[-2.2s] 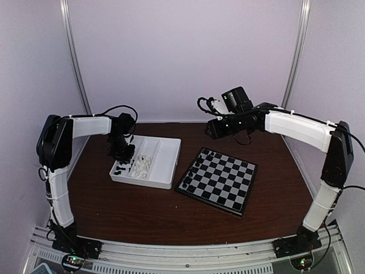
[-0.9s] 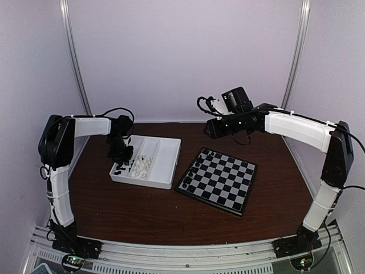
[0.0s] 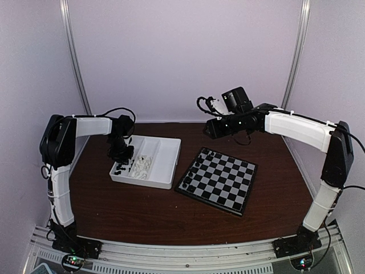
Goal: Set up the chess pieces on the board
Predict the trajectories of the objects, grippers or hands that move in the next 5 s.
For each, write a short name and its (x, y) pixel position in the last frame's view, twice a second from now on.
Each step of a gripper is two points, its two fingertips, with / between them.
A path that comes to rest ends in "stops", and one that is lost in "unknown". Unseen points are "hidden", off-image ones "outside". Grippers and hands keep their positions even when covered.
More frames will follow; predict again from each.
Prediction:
black pawn: (121, 164) hidden (164, 149) (171, 148) (173, 148) (172, 148) (172, 148) hidden hidden (196, 180) (196, 182)
left gripper: (121, 164)/(123, 164) (134, 150)/(136, 149) (164, 153)/(165, 151) (172, 153)/(172, 151) (173, 154)/(173, 151) (172, 154)/(172, 151) (171, 155)/(170, 151) (154, 151)/(155, 148) (137, 150)/(140, 144) stops
right gripper: (205, 134)/(204, 130) (194, 135)/(193, 131) (180, 141)/(179, 137) (176, 148)/(175, 144) (174, 150)/(172, 145) (172, 150)/(172, 147) (174, 150)/(174, 148) (196, 160)/(195, 158) (199, 175)/(198, 172) (196, 181)/(196, 179) (195, 182)/(196, 180)

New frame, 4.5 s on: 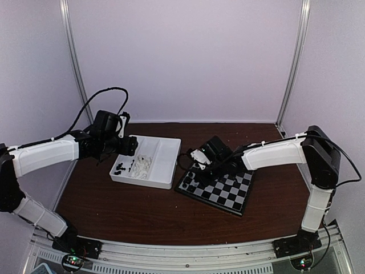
black pawn: (133, 162) (133, 162) (133, 162) (133, 162) (133, 162) (133, 162) (133, 162) (133, 162) (133, 162) (137, 160) (152, 153)
left gripper: (135, 150)/(137, 144) (135, 150)/(137, 144) (135, 150)/(137, 144) (128, 156)/(131, 151) (121, 161)/(125, 159) (126, 159)/(130, 158) (129, 159)/(133, 158) (131, 160)/(135, 159) (131, 161)/(134, 160) (136, 160)/(138, 159) (150, 153)/(153, 152)
right gripper: (196, 181)/(196, 179) (195, 182)/(196, 180) (195, 183)/(196, 180) (198, 177)/(199, 173) (201, 169)/(202, 164) (201, 169)/(202, 164) (201, 169)/(202, 164) (201, 169)/(202, 164) (201, 169)/(202, 164) (202, 168)/(204, 164) (207, 166)/(208, 162)

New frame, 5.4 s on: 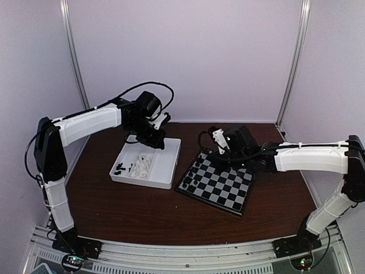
black pawn: (163, 148) (183, 164) (204, 180) (208, 186) stops
left gripper: (161, 148)/(164, 147) (182, 165)/(184, 163) (202, 181)/(205, 180) (206, 186)/(209, 185) (206, 188)/(210, 186) (205, 186)/(210, 184) (181, 164)/(187, 160) (154, 150)/(161, 145) (143, 151)/(149, 147) stops
right gripper: (210, 165)/(211, 160) (228, 161)/(229, 156) (247, 158)/(247, 152) (250, 159)/(250, 153) (250, 160)/(250, 154) (248, 162)/(248, 156) (234, 170)/(234, 164) (217, 179)/(218, 174) (208, 185)/(210, 180) (207, 187)/(209, 183) (207, 187)/(208, 184)

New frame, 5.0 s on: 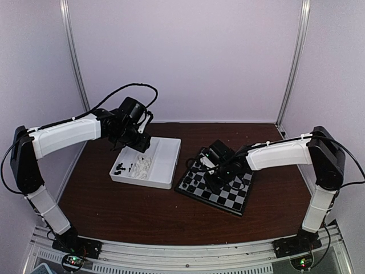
black pawn: (208, 187) (202, 178) (199, 178) stops
left gripper: (142, 153)/(148, 148) (141, 153)/(147, 149) (141, 154)/(146, 149) (140, 154)/(146, 150) (140, 154)/(146, 149) (140, 154)/(146, 149) (140, 154)/(145, 149) (139, 155)/(145, 150) (138, 154)/(144, 149) (134, 156)/(139, 151) (128, 165)/(133, 161)
right gripper: (207, 187)/(208, 184) (201, 178)/(202, 176) (198, 178)/(199, 176) (197, 179)/(198, 177) (197, 179)/(198, 176) (197, 179)/(198, 176) (197, 179)/(198, 176) (196, 178)/(199, 174) (197, 168)/(199, 163) (196, 161)/(198, 156) (201, 158)/(201, 154)

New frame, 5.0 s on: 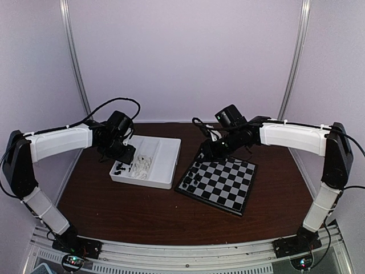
black pawn: (132, 165) (132, 165) (132, 165) (132, 165) (132, 165) (138, 154) hidden hidden (209, 190) stops
left gripper: (128, 165)/(133, 161) (124, 167)/(129, 164) (127, 168)/(132, 165) (129, 166)/(133, 164) (130, 166)/(133, 164) (137, 154)/(139, 152) (178, 164)/(181, 163) (206, 180)/(208, 178) (207, 191)/(210, 189) (198, 187)/(204, 183) (164, 164)/(170, 157)
right gripper: (201, 158)/(201, 154) (201, 158)/(202, 153) (202, 159)/(203, 154) (202, 159)/(203, 154) (202, 159)/(203, 154) (206, 157)/(207, 152) (221, 153)/(222, 149) (232, 154)/(233, 149) (236, 158)/(236, 153) (237, 168)/(237, 162) (221, 178)/(222, 173)

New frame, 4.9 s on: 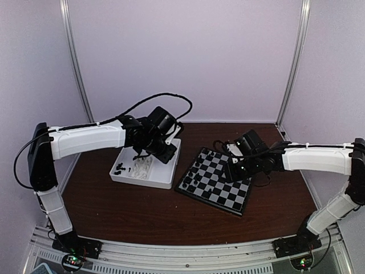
black pawn: (210, 191) (210, 191) (210, 191) (210, 191) (210, 191) hidden hidden hidden (202, 173) stops
left gripper: (166, 164)/(172, 158) (151, 161)/(156, 156) (144, 160)/(150, 155) stops
right gripper: (222, 177)/(223, 172) (213, 187)/(215, 182) (209, 191)/(211, 187) (209, 191)/(211, 188) (209, 191)/(210, 188) (206, 181)/(207, 179) (202, 170)/(203, 168) (201, 171)/(203, 169) stops

